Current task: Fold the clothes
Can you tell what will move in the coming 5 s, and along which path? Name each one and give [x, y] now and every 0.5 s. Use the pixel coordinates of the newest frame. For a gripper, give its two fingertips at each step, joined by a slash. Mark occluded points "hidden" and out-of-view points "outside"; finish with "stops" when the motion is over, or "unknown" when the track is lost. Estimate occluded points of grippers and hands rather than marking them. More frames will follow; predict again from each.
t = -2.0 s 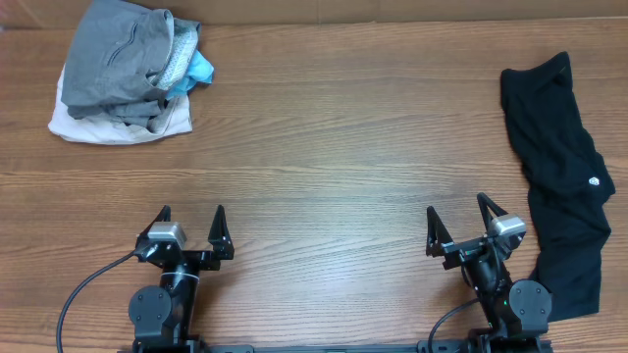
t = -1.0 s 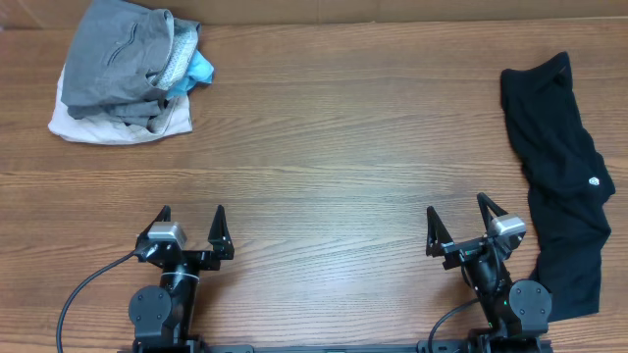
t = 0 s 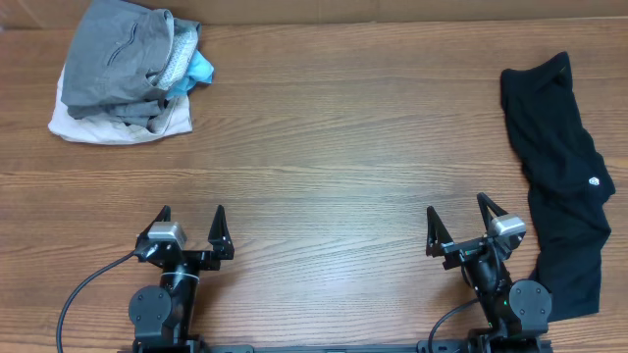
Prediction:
robot's left gripper: [170, 208]/[220, 207] [170, 208]/[220, 207] [170, 208]/[220, 207] [170, 208]/[220, 207] [170, 208]/[220, 207] [170, 208]/[220, 207] [170, 208]/[220, 207] [168, 201]/[220, 203] [169, 194]/[224, 202] [157, 139]/[215, 143] [167, 128]/[220, 129]
robot's right gripper: [430, 208]/[478, 195] [430, 208]/[478, 195] [430, 208]/[478, 195] [430, 208]/[478, 195] [430, 208]/[478, 195] [430, 208]/[478, 195] [430, 208]/[478, 195] [429, 208]/[478, 190] [432, 207]/[481, 189] [450, 150]/[504, 140] [429, 105]/[477, 105]

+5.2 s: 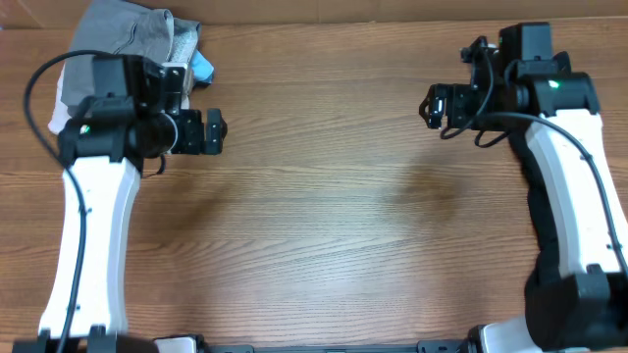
black t-shirt: [561, 181] [561, 181] [561, 181] [561, 181] [553, 180] [486, 182] [401, 189] [376, 207] [378, 207] [378, 207] [379, 201]
robot's left gripper: [177, 127]/[226, 128] [191, 122]/[236, 123] [205, 114]/[250, 118] [208, 118]/[252, 121] [204, 97]/[249, 102] [161, 70]/[213, 71] [133, 62]/[188, 61] [168, 70]/[221, 78] [306, 115]/[340, 148] [345, 157]/[365, 191] [344, 172]/[356, 196]
robot's right gripper: [421, 112]/[466, 114] [518, 90]/[557, 116] [542, 90]/[577, 114] [543, 138]/[551, 143] [527, 105]/[527, 105] [415, 101]/[415, 101] [323, 141]/[330, 139] [351, 118]/[388, 113] [498, 75]/[543, 95] [508, 76]/[554, 96] [508, 76]/[554, 96]

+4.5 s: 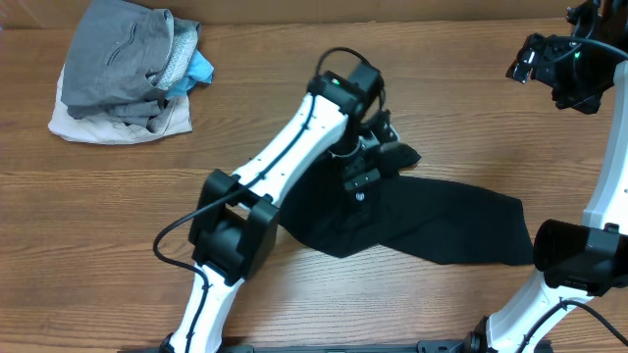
black t-shirt: [378, 207] [379, 201] [380, 196] [381, 190] [357, 168] [334, 145] [326, 148] stops
robot's left gripper: [345, 157]/[365, 191] [344, 172]/[356, 196] [344, 185]/[344, 185] [336, 97]/[336, 98] [305, 32]/[305, 33] [284, 24]/[284, 24] [284, 24]/[284, 24] [283, 28]/[283, 28] stops
robot's right gripper: [508, 76]/[554, 96] [508, 76]/[554, 96] [508, 76]/[554, 96] [512, 76]/[552, 94] [542, 71]/[590, 90] [503, 141]/[546, 161] [437, 191]/[464, 205] [422, 200]/[447, 219] [417, 202]/[442, 222] [414, 204]/[436, 221] [428, 207]/[428, 207]

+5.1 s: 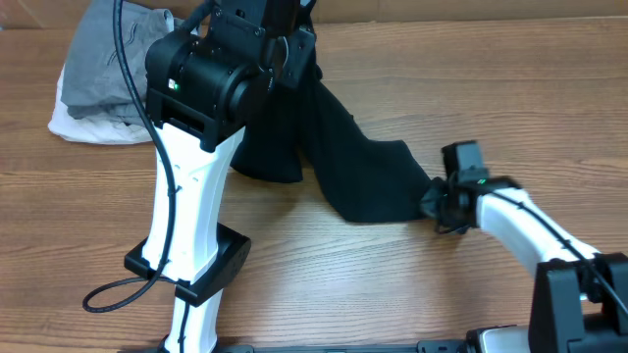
black t-shirt: [327, 148] [370, 101] [374, 119] [378, 137] [383, 155] [364, 133] [356, 120] [361, 120] stops
robot's left gripper: [277, 27]/[277, 27] [237, 10]/[238, 10] [149, 21]/[149, 21] [162, 28]/[162, 28] [249, 44]/[249, 44] outside [244, 22]/[296, 27] [291, 81]/[341, 98] [360, 177]/[392, 212] [364, 194]/[391, 226] [354, 205]/[355, 205]
robot's right gripper: [435, 208]/[436, 209] [564, 109]/[564, 109] outside outside [599, 171]/[599, 171] [558, 110]/[562, 113] [502, 90]/[537, 115] [524, 115]/[563, 144] [529, 120]/[569, 150] stops

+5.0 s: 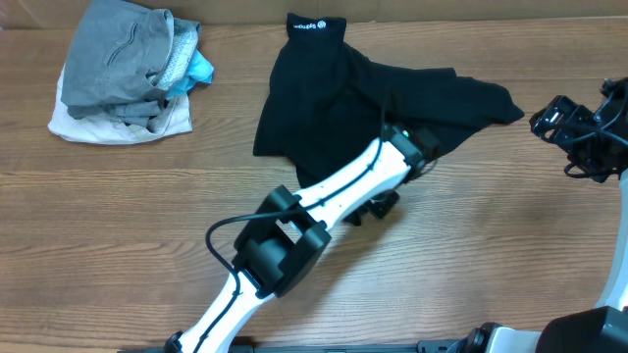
black t-shirt: [361, 117] [371, 93] [377, 100] [378, 101] [377, 101] [378, 104] [378, 125] [378, 151] [397, 130] [402, 116] [347, 145]
robot's left gripper: [354, 205]/[355, 205] [328, 107]/[328, 107] [321, 102]/[321, 103] [321, 102]/[321, 103] [321, 102]/[321, 103] [320, 102]/[320, 102] [294, 71]/[294, 71] [270, 77]/[270, 77] [264, 60]/[265, 60] [185, 16]/[185, 16] [141, 29]/[142, 29]
robot's right gripper: [532, 120]/[573, 151] [524, 130]/[564, 161] [480, 145]/[518, 171] [463, 161]/[497, 182] [441, 174]/[471, 187] [455, 179]/[456, 180] [526, 162]/[526, 162] [537, 166]/[537, 166] [536, 138]/[536, 138] outside outside

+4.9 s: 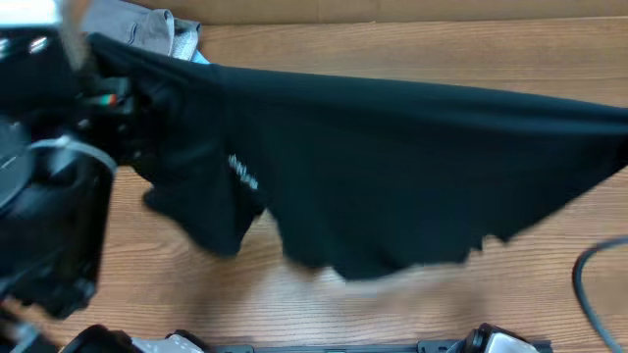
black t-shirt: [343, 159] [361, 90] [379, 22] [380, 38] [376, 75] [378, 102] [383, 121] [389, 135] [393, 133] [395, 135] [396, 144]
robot's left gripper: [113, 37]/[113, 37] outside outside [254, 58]/[254, 58] [270, 90]/[270, 90] [271, 149]/[272, 149] [289, 205]/[289, 205] [304, 159]/[304, 159] [300, 139]/[301, 139] [273, 161]/[274, 161] [288, 130]/[288, 130]
robot's right gripper: outside [623, 48]/[623, 48] outside [528, 70]/[528, 70] [530, 102]/[530, 102] [527, 187]/[527, 187] [518, 228]/[518, 228] [525, 210]/[525, 210] [521, 218]/[521, 218] [522, 232]/[522, 232] [526, 224]/[526, 224]

